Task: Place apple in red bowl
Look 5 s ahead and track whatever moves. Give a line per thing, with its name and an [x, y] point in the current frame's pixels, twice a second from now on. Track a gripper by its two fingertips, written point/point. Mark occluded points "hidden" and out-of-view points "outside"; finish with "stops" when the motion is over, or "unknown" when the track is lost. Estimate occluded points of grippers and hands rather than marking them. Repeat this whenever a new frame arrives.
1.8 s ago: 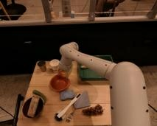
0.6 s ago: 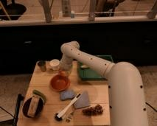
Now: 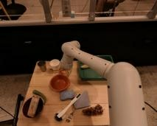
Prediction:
red apple: [64, 72] [64, 72] [64, 72] [63, 73] [63, 74] [62, 75] [60, 81] [61, 84] stops
robot's right gripper: [63, 76]/[62, 76] [63, 76]/[62, 76] [63, 76]/[62, 76] [62, 78]/[60, 77] [66, 80]/[56, 76] [68, 81]/[53, 76] [68, 80]/[53, 75] [68, 80]/[54, 75] [68, 80]/[53, 75] [67, 81]/[52, 76] [67, 80]/[52, 76]

